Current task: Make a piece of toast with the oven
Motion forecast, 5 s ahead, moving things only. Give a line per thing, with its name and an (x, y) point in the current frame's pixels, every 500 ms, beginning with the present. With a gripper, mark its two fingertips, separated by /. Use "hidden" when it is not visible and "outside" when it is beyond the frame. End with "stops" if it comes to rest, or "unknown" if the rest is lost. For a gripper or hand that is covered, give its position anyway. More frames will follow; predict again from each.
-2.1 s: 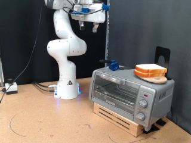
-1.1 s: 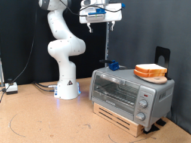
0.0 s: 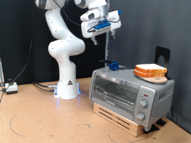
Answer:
glass oven door with grey handle: (114, 93) (114, 93) (114, 93) (114, 93) (114, 93) (111, 95) (109, 97) (107, 100) (105, 102) (105, 102) (103, 107)
gripper: (98, 45)/(111, 40) (96, 58)/(110, 53) (99, 64)/(110, 57) (97, 69)/(108, 62) (95, 80)/(106, 73) (91, 85)/(103, 79) (81, 90)/(94, 85) (73, 98)/(88, 93) (73, 102)/(88, 96) (81, 103)/(95, 96) (73, 108)/(89, 103)

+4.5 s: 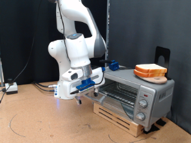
glass oven door with grey handle: (105, 102) (103, 107) (101, 112) (100, 117) (99, 119) stops
gripper: (81, 103)/(95, 96) (73, 108)/(89, 103) (67, 118)/(83, 113) (64, 124)/(81, 120) (54, 127)/(71, 123) (54, 122)/(70, 116) (65, 110)/(79, 99) (70, 95)/(82, 84) (80, 87)/(89, 74) (90, 68)/(89, 55) (97, 59)/(92, 49)

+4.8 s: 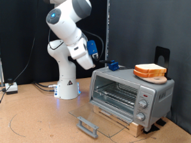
gripper: (93, 65)/(91, 53) (101, 52)/(94, 44) (107, 39)/(99, 35) (109, 34)/(101, 29) (113, 37)/(104, 34) (115, 51)/(107, 48) (116, 55)/(109, 53) (116, 64)/(108, 60) (117, 68)/(109, 64) (117, 69)/(110, 65) (116, 68)/(112, 66)

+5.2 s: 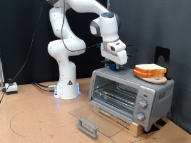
black-handled fork with blue grip block: (115, 66) (116, 62) (114, 60) (113, 60) (113, 60) (106, 59) (93, 60) (93, 62) (96, 63) (102, 63) (107, 63)
gripper: (117, 68)/(112, 66) (118, 64)/(114, 63) (115, 62)/(112, 61) (114, 63)/(110, 61) (114, 63)/(110, 61) (105, 61)/(104, 60) (90, 62)/(90, 61) (92, 62)/(91, 61) (95, 65)/(93, 64) (100, 67)/(98, 65) (106, 64)/(105, 63)

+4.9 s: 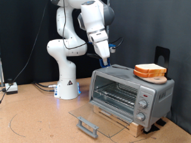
black-handled fork with blue grip block: (106, 63) (111, 63) (113, 64) (114, 63) (114, 63) (115, 64) (115, 65) (114, 64) (115, 65) (121, 67) (128, 67)
gripper: (105, 64)/(104, 63) (110, 64)/(108, 63) (113, 66)/(111, 65) (114, 66)/(112, 64) (114, 65)/(112, 63) (115, 66)/(113, 64) (115, 66)/(113, 64) (114, 66)/(112, 64) (114, 67)/(113, 64) (120, 70)/(118, 67) (128, 69)/(126, 67)

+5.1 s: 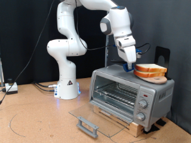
black-handled fork with blue grip block: (130, 66) (133, 66) (127, 64) (123, 64) (120, 65) (123, 67) (124, 68) (125, 67) (124, 65) (122, 64) (114, 63)
slice of bread: (151, 68) (151, 67) (147, 67) (144, 67) (140, 68) (142, 68) (144, 67) (144, 67) (143, 65) (142, 61) (135, 60)
gripper: (129, 68)/(127, 67) (132, 68)/(130, 66) (126, 65)/(125, 64) (122, 64)/(120, 62) (120, 67)/(118, 64) (122, 69)/(120, 67) (124, 70)/(122, 67) (125, 69)/(122, 66) (124, 68)/(121, 64) (121, 66)/(119, 63) (116, 65)/(114, 62)

